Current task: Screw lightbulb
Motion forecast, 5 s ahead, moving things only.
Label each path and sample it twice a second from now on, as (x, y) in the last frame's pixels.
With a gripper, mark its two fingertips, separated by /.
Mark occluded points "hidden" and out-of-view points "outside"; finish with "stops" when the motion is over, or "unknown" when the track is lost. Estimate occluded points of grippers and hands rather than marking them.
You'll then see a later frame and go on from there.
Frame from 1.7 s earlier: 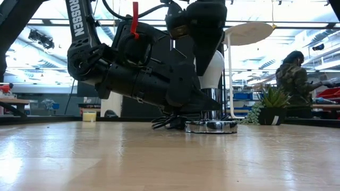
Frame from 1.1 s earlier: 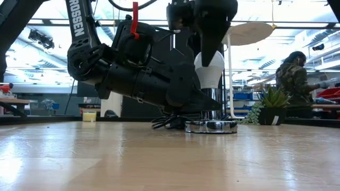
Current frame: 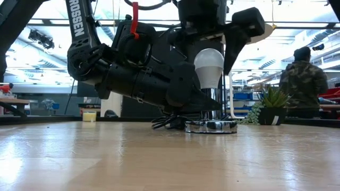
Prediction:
robot's right gripper: (226, 74)/(192, 76) (225, 75)/(191, 77) (221, 77)/(196, 78) (209, 76)/(196, 80) (199, 75)/(204, 82) (222, 69)/(186, 71) (219, 82)/(196, 83) (198, 82)/(198, 87) (196, 77)/(197, 85) (220, 73)/(187, 76) (225, 84)/(194, 84)

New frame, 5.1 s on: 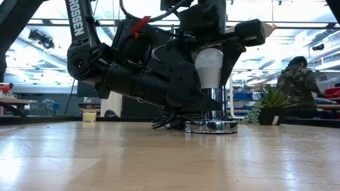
robot's left gripper: (211, 115)/(219, 113) (212, 114)/(219, 112) (212, 114)/(219, 112) (212, 115)/(219, 112) (212, 115)/(219, 112) (212, 114)/(219, 113) (209, 118)/(216, 117) stops
robot's right gripper: (223, 84)/(196, 85) (205, 83)/(200, 86) (195, 75)/(200, 83) (194, 46)/(189, 59) (209, 24)/(208, 38) (218, 62)/(216, 72) (220, 69)/(212, 81) (235, 76)/(228, 85) (215, 74)/(210, 85) (227, 70)/(224, 79) (213, 62)/(210, 75)

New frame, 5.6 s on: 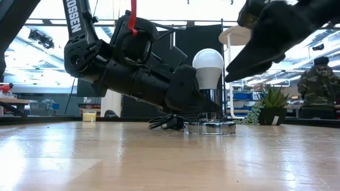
robot's right gripper: (226, 71)/(224, 80) (218, 70)/(212, 84) (225, 79)/(222, 89) (212, 80)/(210, 89) (233, 82)/(226, 90) (231, 64)/(224, 72) (213, 75)/(203, 80) (213, 86)/(201, 90) (210, 88)/(203, 91) (203, 89)/(210, 91) (194, 90)/(214, 91)

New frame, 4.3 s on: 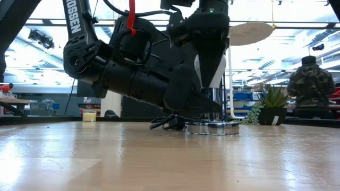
white light bulb: (210, 68) (210, 69) (209, 70) (209, 70) (209, 70) (209, 69) (208, 70) (207, 70) (212, 66) (219, 61) (226, 61)
chrome lamp base with black cord: (212, 114) (210, 114) (209, 114) (209, 114) (210, 114) (210, 114) (209, 114) (208, 114) (213, 114) (221, 110) (228, 109)
robot's left gripper: (211, 116)/(218, 116) (209, 116)/(217, 115) (209, 115)/(217, 114) (209, 117)/(217, 117) (209, 117)/(217, 117) (210, 118)/(218, 118) (205, 123)/(213, 124) (207, 123)/(214, 125) (215, 116)/(220, 117) (221, 108)/(228, 108) (229, 102)/(238, 101)
robot's right gripper: (205, 88)/(207, 91) (197, 89)/(213, 92) (192, 83)/(209, 85) (199, 30)/(210, 41) (223, 65)/(226, 72) (215, 82)/(212, 86) (244, 57)/(225, 72) (236, 83)/(227, 86) (235, 72)/(223, 77) (226, 65)/(214, 72) (229, 67)/(217, 73)

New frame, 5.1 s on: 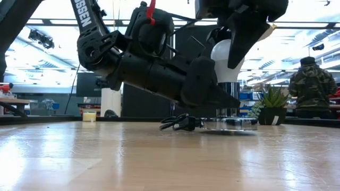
white light bulb: (227, 61) (223, 65) (219, 66) (219, 66) (224, 65) (227, 65) (227, 65) (227, 65) (227, 65) (224, 66) (222, 66)
chrome lamp base with black cord: (229, 109) (224, 108) (219, 108) (219, 109) (223, 112) stops
robot's left gripper: (230, 104)/(238, 104) (223, 104)/(234, 103) (217, 103)/(228, 103) (218, 102)/(229, 102) (223, 104)/(233, 104) (229, 108)/(238, 109) (228, 109)/(237, 109) (228, 109)/(237, 109) (228, 109)/(237, 110) (225, 109)/(235, 108) (225, 109)/(236, 107)
robot's right gripper: (231, 68)/(218, 73) (221, 72)/(216, 74) (208, 75)/(219, 80) (200, 71)/(211, 77) (215, 50)/(202, 58) (242, 51)/(205, 53) (244, 66)/(206, 64) (244, 84)/(207, 83) (236, 86)/(213, 86) (224, 85)/(218, 88) (208, 81)/(221, 89)

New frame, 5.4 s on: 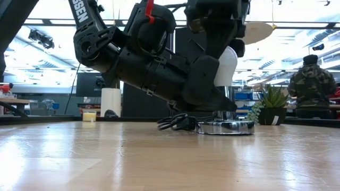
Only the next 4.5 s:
robot's left gripper: (224, 111)/(234, 110) (223, 113)/(233, 113) (221, 118)/(235, 119) (222, 101)/(236, 100) (221, 101)/(232, 101) (221, 102)/(230, 101) stops
robot's right gripper: (209, 68)/(216, 78) (209, 41)/(213, 57) (223, 41)/(222, 50) (242, 34)/(237, 47) (238, 69)/(236, 79) (218, 76)/(221, 84) (228, 86)/(235, 88) (234, 78)/(238, 84) (219, 67)/(222, 78) (214, 57)/(219, 70)

